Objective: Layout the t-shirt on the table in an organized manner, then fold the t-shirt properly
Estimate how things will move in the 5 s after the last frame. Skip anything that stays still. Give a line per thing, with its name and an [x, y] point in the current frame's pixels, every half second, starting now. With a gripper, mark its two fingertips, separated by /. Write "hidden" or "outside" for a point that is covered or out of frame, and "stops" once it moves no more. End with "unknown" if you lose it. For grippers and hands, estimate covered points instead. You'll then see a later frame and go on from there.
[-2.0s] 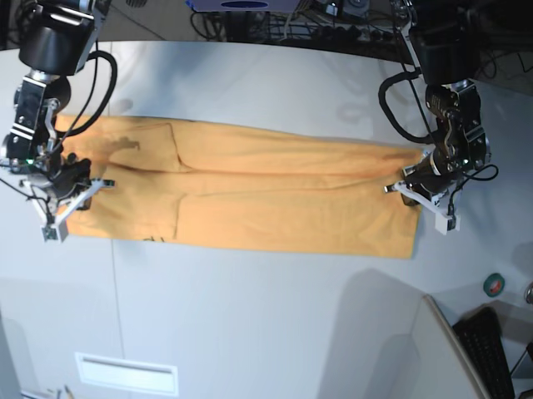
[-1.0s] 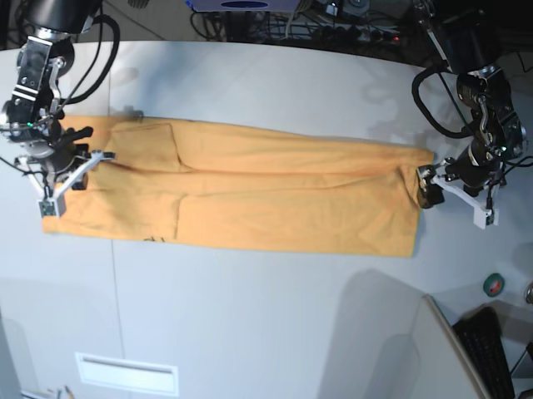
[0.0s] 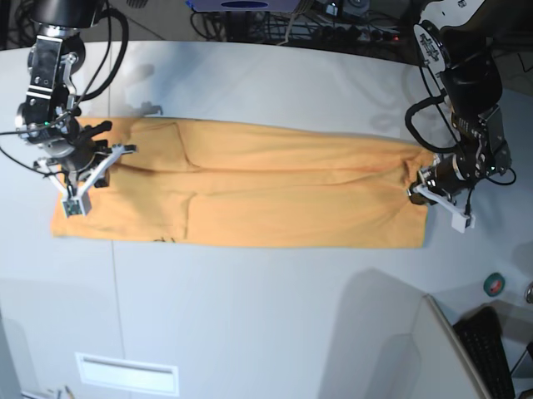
orange t-shirt: [241, 185] [250, 187] [252, 189] [246, 189] [244, 188] stops
robot's left gripper: [417, 200]/[415, 201] [453, 215]/[450, 215] [343, 213]/[340, 212] [310, 209]/[307, 208] [310, 204]/[307, 203] [310, 204]/[306, 203] [284, 198]/[247, 178] [360, 193]/[360, 193] [365, 186]/[365, 186] [433, 192]/[433, 192] [396, 200]/[396, 200]
robot's right gripper: [104, 190]/[104, 190] [103, 191]/[103, 191] [103, 192]/[103, 192] [102, 192]/[102, 192] [102, 192]/[102, 192] [102, 192]/[102, 192] [102, 192]/[102, 192] [124, 197]/[124, 197] [98, 209]/[98, 209] [88, 205]/[73, 197] [129, 194]/[114, 188]

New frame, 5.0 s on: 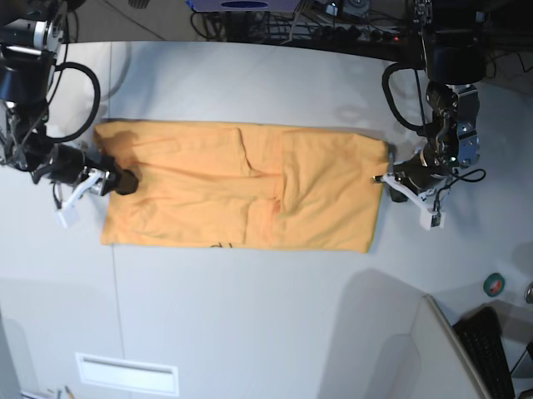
orange t-shirt: [242, 186] [232, 187] [225, 187] [218, 195] [236, 194] [265, 193] [268, 193] stops
robot's left gripper: [396, 200]/[396, 200] [369, 208]/[369, 208] [345, 212]/[345, 212] [340, 225]/[340, 225] [322, 220]/[322, 220] [322, 218]/[322, 218] [323, 217]/[323, 217] [332, 218]/[332, 218] [453, 168]/[453, 168] [458, 168]/[458, 168] [474, 156]/[474, 156]
robot's right gripper: [129, 194]/[114, 188] [141, 198]/[125, 193] [132, 201]/[131, 200] [116, 227]/[114, 227] [190, 219]/[188, 220] [264, 216]/[262, 217] [300, 218]/[298, 219] [302, 218]/[300, 218] [337, 192]/[308, 204] [372, 208]/[352, 220] [262, 209]/[262, 209]

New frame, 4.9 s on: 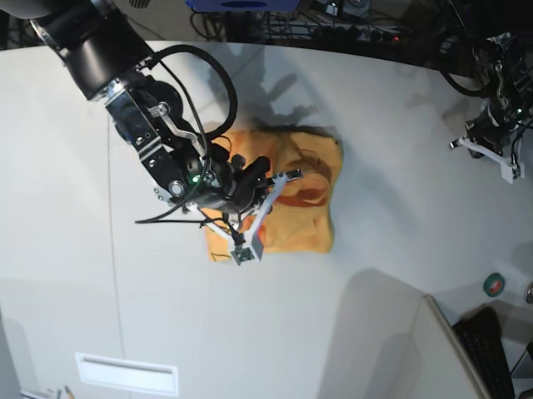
robot's left gripper: [473, 156]/[473, 156] [474, 154]/[474, 154] [473, 154]/[473, 154] [474, 155]/[474, 155] [473, 156]/[473, 156] [477, 159]/[476, 159] [479, 160]/[479, 160] [449, 169]/[449, 169] [416, 234]/[393, 241] [363, 239]/[339, 260] [342, 242]/[326, 253]
robot's right gripper: [268, 214]/[268, 214] [258, 207]/[258, 207] [300, 262]/[300, 262] [284, 237]/[284, 237] [281, 182]/[281, 182] [340, 147]/[340, 147] [307, 244]/[307, 244] [343, 229]/[343, 229] [225, 270]/[225, 270] [210, 252]/[210, 252] [210, 249]/[210, 249]

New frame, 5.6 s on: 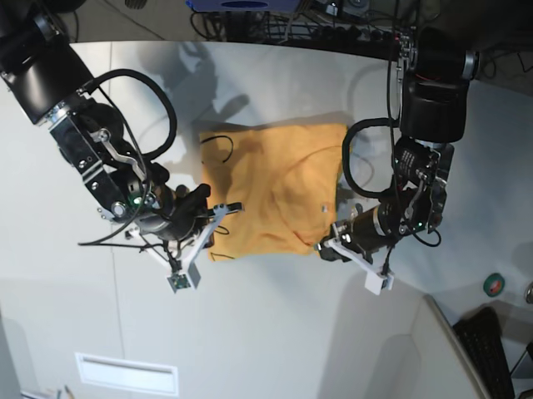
orange t-shirt: [272, 191] [273, 197] [274, 197] [274, 197] [276, 198] [282, 202] [281, 200] [281, 200] [281, 200] [275, 190] [267, 177]
robot's left gripper: [324, 258]/[322, 259] [318, 275]/[316, 275] [377, 275]/[335, 286] [422, 195]/[422, 195] [314, 213]/[313, 213] [331, 226]/[331, 226] [334, 222]/[333, 222] [370, 225]/[360, 226] [357, 222]/[319, 228] [332, 216]/[328, 214] [303, 205]/[303, 200]
robot's right gripper: [210, 249]/[210, 249] [207, 243]/[207, 243] [209, 225]/[209, 225] [227, 201]/[227, 201] [223, 191]/[223, 191] [230, 203]/[230, 203] [209, 220]/[209, 220] [199, 231]/[199, 231] [200, 224]/[200, 224] [180, 214]/[180, 214] [141, 204]/[141, 204]

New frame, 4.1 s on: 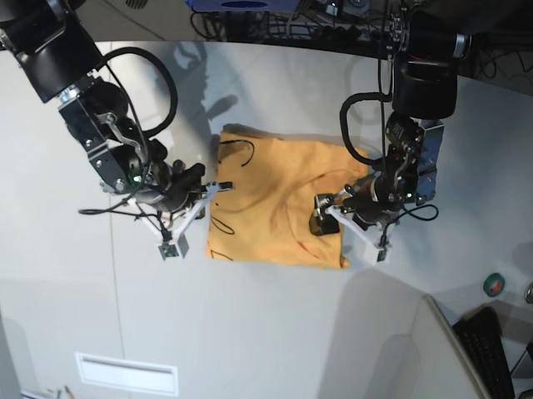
orange t-shirt: [281, 200] [273, 188] [265, 175] [257, 162] [253, 163] stops
robot's left gripper: [350, 224]/[313, 228] [332, 215]/[328, 212] [293, 209]/[293, 204] [248, 207]/[249, 202] [238, 211]/[239, 198] [239, 315]/[224, 286] [275, 161]/[275, 161] [293, 132]/[293, 132] [364, 105]/[363, 105] outside outside
robot's right gripper: [200, 221]/[200, 221] [173, 213]/[173, 213] [129, 196]/[129, 196] [111, 175]/[111, 175] [113, 176]/[113, 176] [123, 189]/[123, 189] [213, 165]/[213, 165] [215, 136]/[215, 136] [149, 102]/[149, 102] outside outside

